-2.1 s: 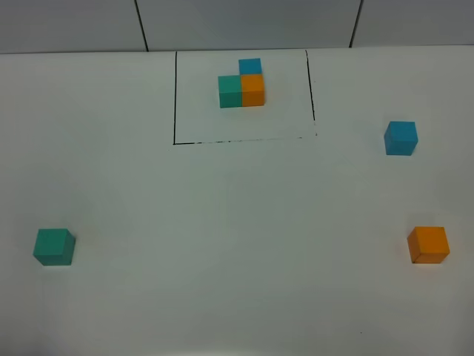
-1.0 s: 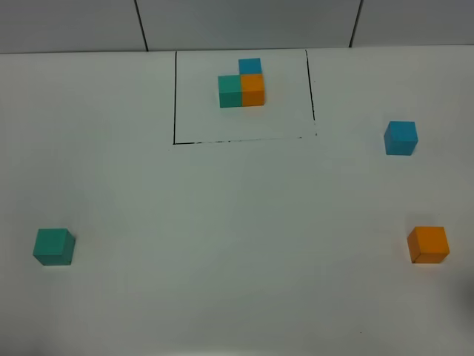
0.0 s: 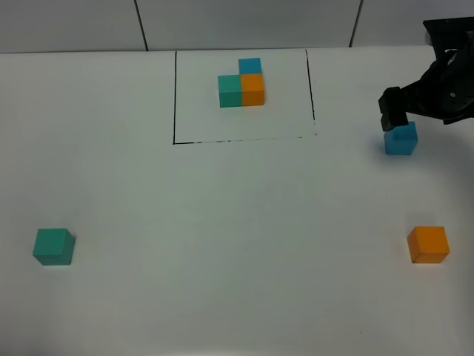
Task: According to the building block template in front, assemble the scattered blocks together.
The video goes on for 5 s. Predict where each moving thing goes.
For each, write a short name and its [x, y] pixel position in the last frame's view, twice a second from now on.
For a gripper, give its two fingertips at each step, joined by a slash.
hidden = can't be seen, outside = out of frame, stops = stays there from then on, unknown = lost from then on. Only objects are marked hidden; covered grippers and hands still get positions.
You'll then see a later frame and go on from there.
blue block: [401, 138] [401, 138] [401, 138] [405, 140] [341, 172] [296, 180] [276, 180] [271, 180] [270, 181] [268, 183] [266, 184]
right gripper: [389, 129]/[449, 122] [379, 138]/[434, 133] [383, 144]/[428, 142] [390, 145]/[425, 140] [335, 185]/[345, 164] [295, 196]/[297, 169] [274, 196]/[278, 170] [268, 197]/[272, 171] [266, 198]/[271, 172] [265, 203]/[271, 171] [268, 200]/[275, 158]

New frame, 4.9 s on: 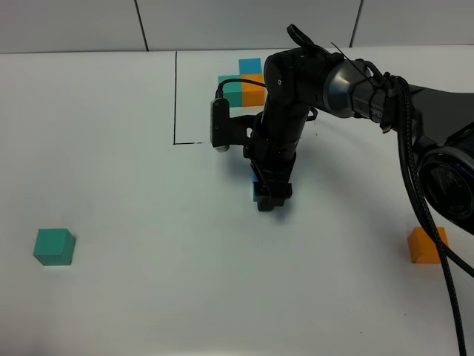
orange block: [428, 245] [428, 245] [428, 245] [428, 245] [428, 245] [422, 245] [330, 226] [264, 220] [261, 217] [263, 215] [264, 212]
right gripper: [264, 209]/[271, 166] [280, 176]/[289, 135] [342, 208]/[374, 185] [403, 240]/[459, 236] [405, 257]/[465, 257] [409, 260]/[448, 259] [315, 243]/[350, 244] [246, 233]/[282, 231] [243, 228]/[279, 227] [246, 227]/[281, 226] [247, 225]/[282, 225]

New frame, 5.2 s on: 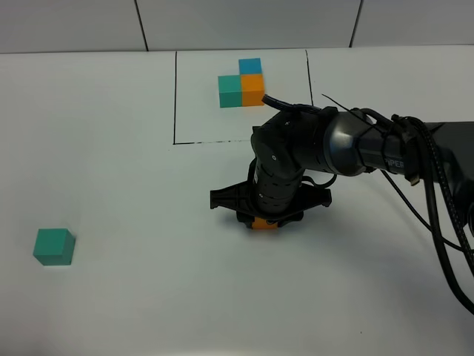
right gripper: [247, 225]/[282, 225] [249, 225]/[282, 225] [251, 224]/[284, 224] [254, 221]/[287, 221] [254, 221]/[287, 221] [242, 219]/[297, 217] [294, 185]/[357, 181] [372, 139]/[435, 134] [466, 126]/[471, 122] outside outside

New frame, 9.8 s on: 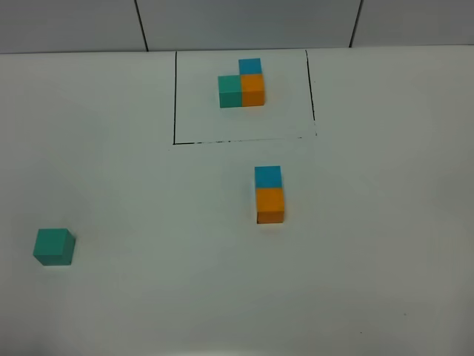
green block: [54, 247] [54, 247] [54, 247] [54, 247] [54, 247] [54, 247] [54, 247] [50, 246] [72, 214] [149, 201] [212, 207]
left gripper: outside outside [0, 248]/[30, 246] [0, 245]/[55, 243] [6, 253]/[70, 252] [12, 260]/[75, 258] [15, 260]/[75, 259] [25, 262]/[64, 262] [56, 216]/[80, 230] [141, 193]/[148, 218] [208, 196]/[206, 225]

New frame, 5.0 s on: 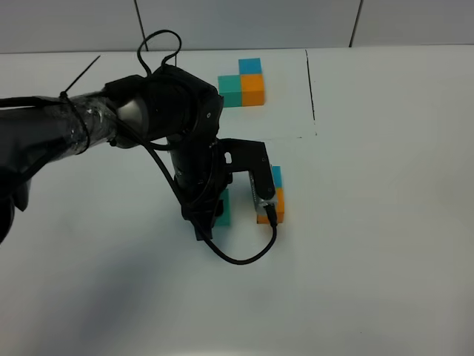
green block: [216, 208] [216, 212] [222, 211] [230, 208] [232, 208] [234, 207] [238, 207] [242, 206] stops
left gripper: [212, 197]/[210, 225] [212, 201]/[210, 229] [218, 200]/[217, 230] [226, 197]/[224, 228] [228, 197]/[227, 228] [230, 196]/[229, 228] [233, 196]/[232, 228] [236, 196]/[235, 227] [238, 196]/[237, 227] [238, 193]/[238, 229] [238, 191]/[239, 231]

